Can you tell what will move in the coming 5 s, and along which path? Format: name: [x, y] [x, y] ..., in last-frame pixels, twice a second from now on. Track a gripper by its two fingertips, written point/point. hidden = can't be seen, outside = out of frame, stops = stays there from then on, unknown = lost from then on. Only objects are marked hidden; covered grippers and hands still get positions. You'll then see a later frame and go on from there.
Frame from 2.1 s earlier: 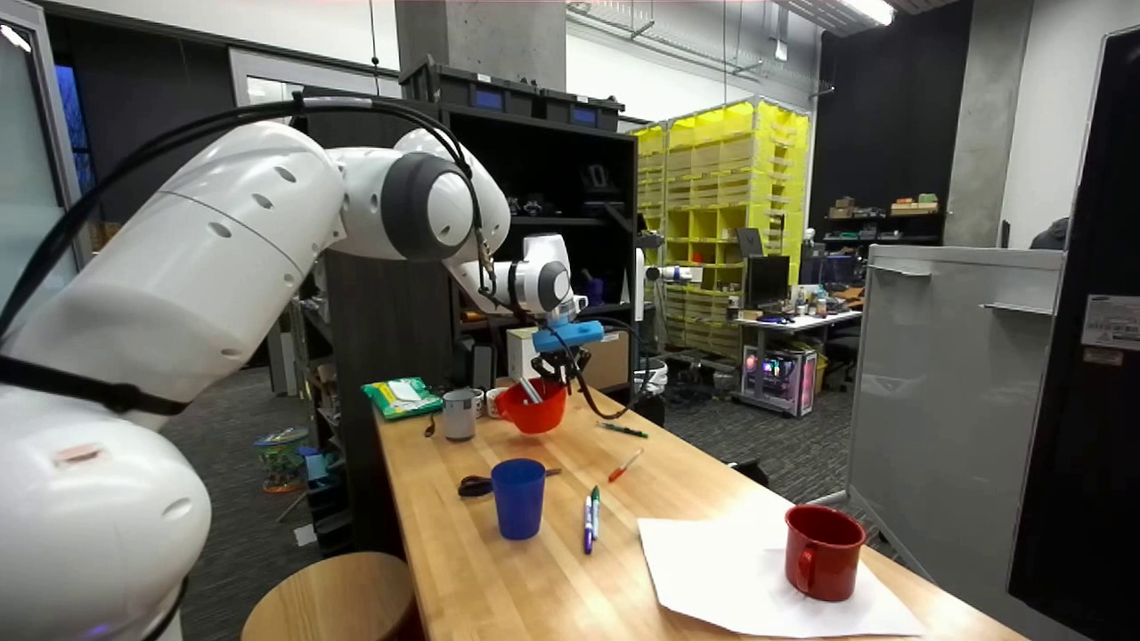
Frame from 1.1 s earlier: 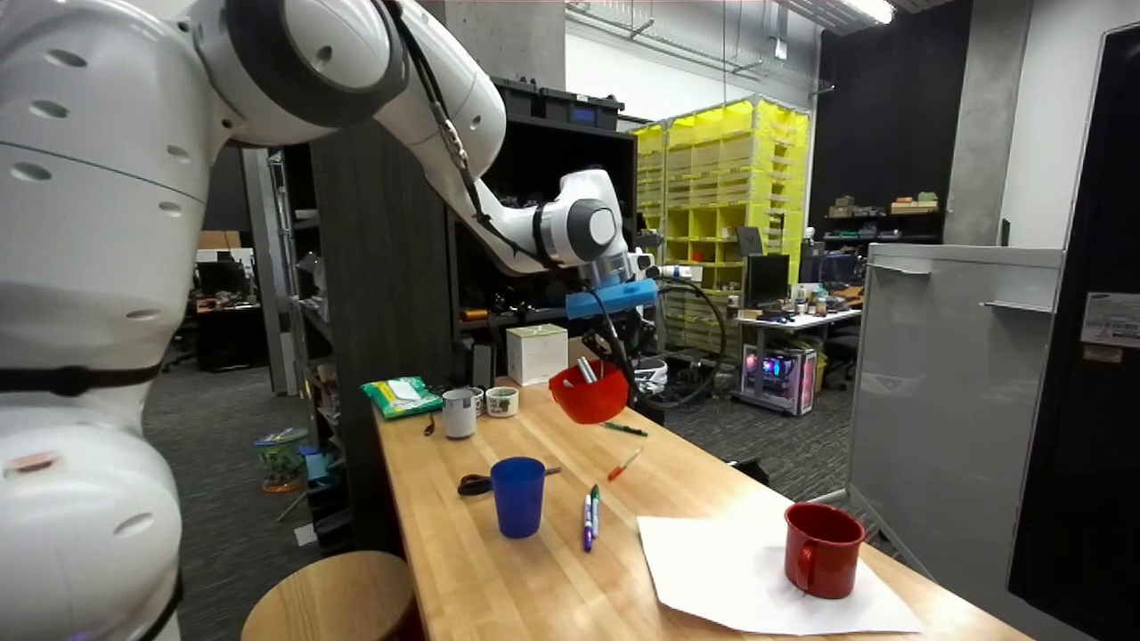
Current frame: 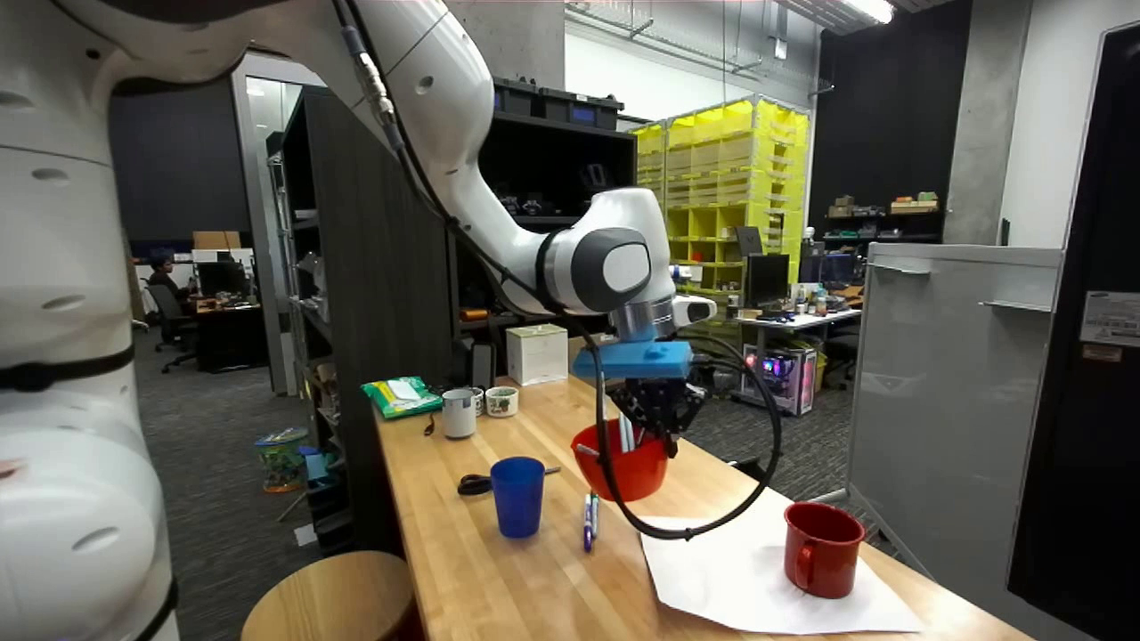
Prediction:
red plastic bowl: [620, 461] [634, 483] [643, 513] [649, 543] [654, 561] stops
marker with red cap: [627, 447] [641, 468] [650, 499] [656, 530] [659, 552] stops
gripper: [673, 456]/[666, 456] [686, 484]/[679, 482] [701, 518]/[693, 516] [709, 550]/[701, 548] [725, 557]/[685, 546] [732, 515]/[661, 508] [690, 476]/[626, 473] [685, 503]/[620, 493] [680, 525]/[616, 508] [677, 539]/[614, 517] [675, 543]/[612, 519]

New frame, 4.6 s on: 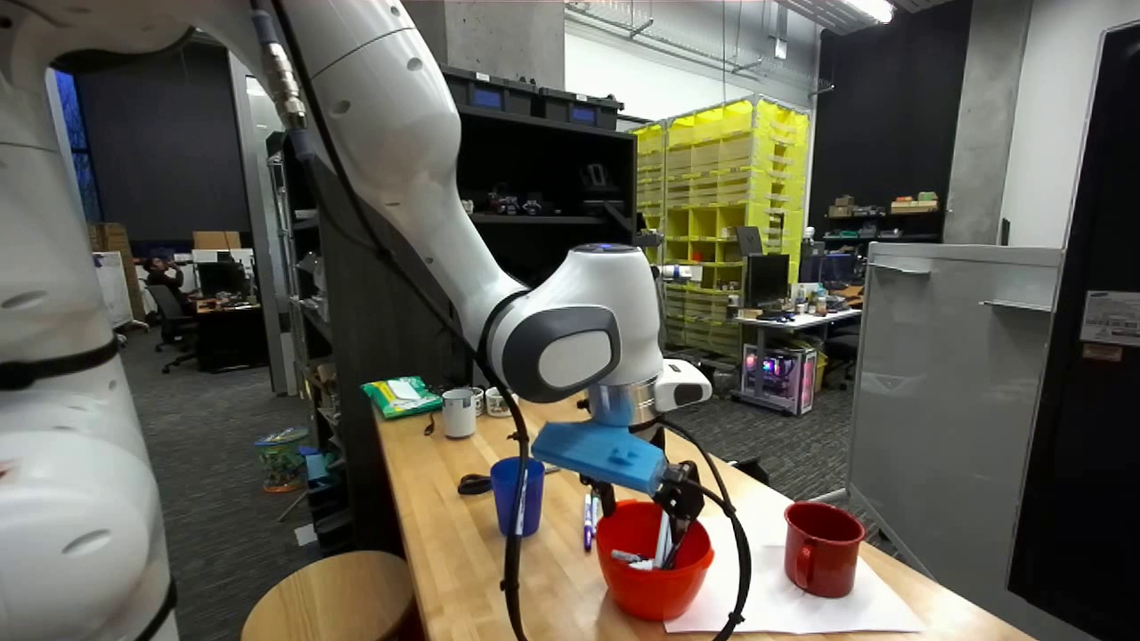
marker with red cap: [661, 547] [661, 547] [661, 547] [661, 547] [662, 547] [662, 547] [661, 547] [655, 546] [655, 540] [654, 527] [658, 500]
gripper: [677, 540]/[614, 517] [675, 544]/[612, 520] [680, 551]/[616, 529] [688, 552]/[624, 533] [698, 546]/[634, 530] [696, 544]/[636, 529] [678, 548]/[654, 542] [669, 546]/[661, 544] [669, 539]/[662, 538] [669, 521]/[661, 521] [673, 487]/[665, 487]

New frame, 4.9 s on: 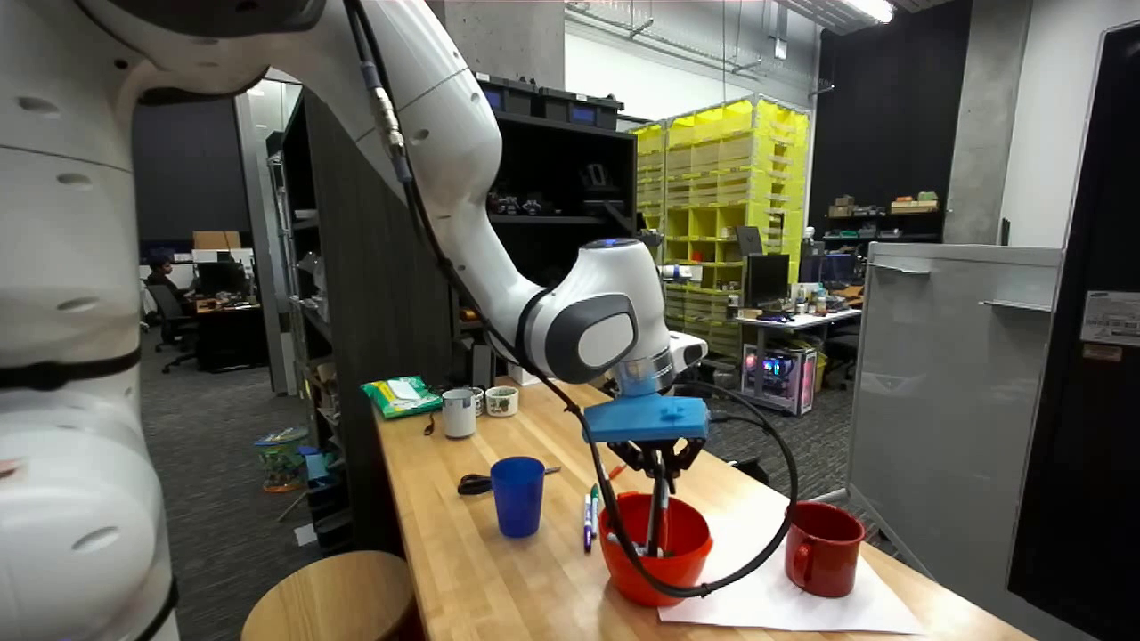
marker with red cap: [657, 504] [666, 476] [658, 450] [624, 430] [585, 411] [552, 397] [543, 406] [538, 415] [537, 427] [533, 438] [524, 445]
gripper: [672, 492]/[665, 492] [674, 464]/[667, 465] [668, 440]/[661, 441] [632, 409]/[625, 411] [580, 391]/[574, 393] [551, 393]/[546, 394] [538, 404]/[533, 405] [529, 414]/[525, 415] [526, 424]/[523, 425] [524, 430]/[519, 431] [532, 421]/[512, 425]

